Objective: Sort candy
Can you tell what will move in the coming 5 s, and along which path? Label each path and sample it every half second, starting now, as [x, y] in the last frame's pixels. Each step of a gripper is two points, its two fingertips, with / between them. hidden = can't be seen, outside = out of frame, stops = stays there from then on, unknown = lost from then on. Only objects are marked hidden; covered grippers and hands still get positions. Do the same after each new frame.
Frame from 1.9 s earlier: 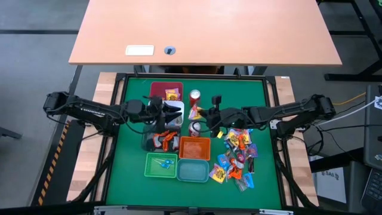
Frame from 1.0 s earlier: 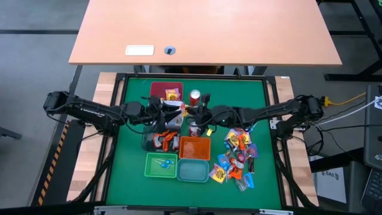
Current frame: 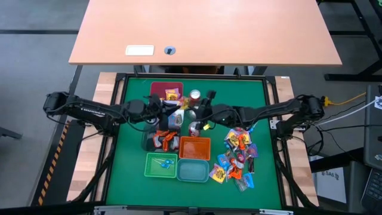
yellow and purple candy packet: [181, 104] [172, 100] [166, 94] [164, 93] stops
yellow and purple candy packet: [233, 139] [233, 139] [233, 139] [233, 139] [233, 139] [231, 139] [228, 138] [222, 131] [210, 118] [197, 104] [188, 99]
robot's left gripper: [180, 106]/[180, 106] [171, 105]/[171, 105] [164, 95]/[165, 95] [162, 92]/[164, 93] [162, 92]/[165, 94] [162, 92]/[165, 94] [162, 92]/[165, 95] [171, 98]/[173, 100] [178, 100]/[179, 103] stops
robot's right gripper: [190, 105]/[191, 100] [215, 108]/[217, 103] [224, 111]/[226, 106] [226, 121]/[228, 116] [229, 134]/[230, 130] [231, 138]/[232, 133] [231, 136]/[231, 135] [222, 126]/[222, 126] [210, 107]/[210, 107] [196, 99]/[196, 99] [185, 97]/[185, 97]

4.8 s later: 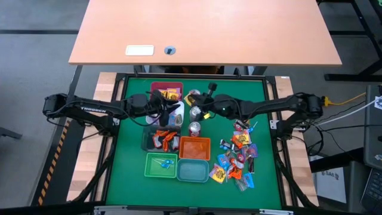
yellow and purple candy packet: [190, 99] [186, 99] [182, 99] [181, 99] [179, 100] [173, 95] [166, 90] [163, 91] stops
robot's left gripper: [178, 102]/[180, 105] [178, 101]/[180, 104] [178, 100]/[180, 103] [179, 98]/[180, 101] [180, 100]/[180, 101] [176, 92]/[176, 92] [164, 89]/[164, 89] [161, 86]/[164, 88] stops
robot's right gripper: [190, 96]/[190, 96] [182, 99]/[182, 99] [183, 97]/[183, 97] [182, 99]/[182, 99] [182, 99]/[182, 99] [187, 97]/[190, 92] [208, 105]/[210, 100] [229, 118]/[231, 113] [236, 128]/[239, 124] [235, 129]/[238, 126] [237, 128]/[239, 127]

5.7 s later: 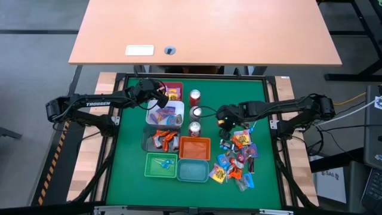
red wrapped candy: hidden hidden hidden [201, 144] [190, 149] stops
robot's right gripper: [219, 126]/[220, 125] [209, 135]/[209, 133] [207, 143]/[207, 142] [202, 147]/[201, 144] [201, 150]/[200, 144] [212, 138]/[212, 133] [233, 120]/[235, 115] [246, 122]/[248, 118] [244, 123]/[246, 119] stops

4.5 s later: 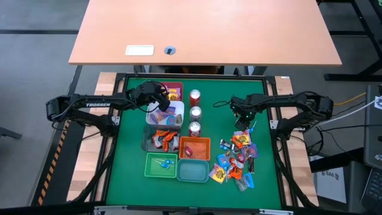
golden brown wrapped candy: hidden hidden hidden [209, 129] [203, 139] [200, 145] [198, 154] stops
robot's left gripper: [166, 91]/[169, 93] [166, 91]/[169, 93] [171, 92]/[173, 94] [180, 112]/[180, 116] [180, 127]/[180, 132] stops
robot's right gripper: [244, 123]/[246, 120] [243, 120]/[245, 118] [224, 118]/[224, 115] [210, 135]/[210, 133] [203, 149]/[203, 147] [201, 150]/[201, 146] [214, 150]/[214, 144] [232, 149]/[233, 142] [236, 145]/[238, 139] stops

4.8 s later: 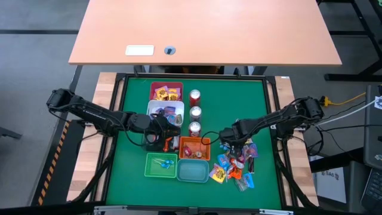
orange wrapped candy: hidden hidden [198, 139] [189, 138] [186, 139] [185, 141] [184, 143] [184, 145] [183, 146] [183, 146] [174, 140]
robot's left gripper: [179, 130]/[179, 134] [179, 129]/[179, 134] [181, 128]/[181, 133] [181, 132]/[180, 137] [181, 133]/[180, 138] [183, 136]/[182, 142] [183, 138]/[182, 144] [182, 141]/[181, 147] [182, 143]/[182, 144] [182, 144]/[182, 144] [172, 140]/[172, 140]
robot's right gripper: [237, 144]/[238, 141] [235, 142]/[236, 139] [206, 143]/[207, 140] [191, 142]/[191, 139] [189, 144]/[189, 141] [187, 144]/[188, 142] [187, 147]/[188, 145] [185, 148]/[186, 146] [185, 147]/[185, 145] [185, 149]/[187, 143] [209, 152]/[210, 145]

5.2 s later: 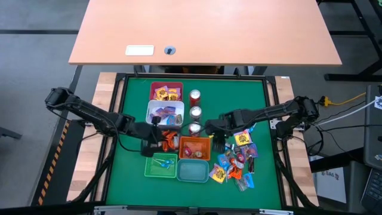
small brown and white candy roll: [226, 144] [226, 144] [226, 144] [226, 144] hidden hidden hidden hidden [202, 165] [200, 168] [200, 169]
robot's left gripper: [168, 140]/[168, 140] [163, 135]/[163, 136] [164, 133]/[164, 137] stops
robot's right gripper: [214, 142]/[216, 134] [226, 141]/[228, 133] [229, 145]/[230, 138] [228, 148]/[229, 141] [228, 148]/[229, 141] [228, 145]/[229, 143] [225, 145]/[225, 143] [215, 155]/[215, 153] [202, 168]/[202, 166] [201, 169]/[201, 167] [202, 171]/[200, 166]

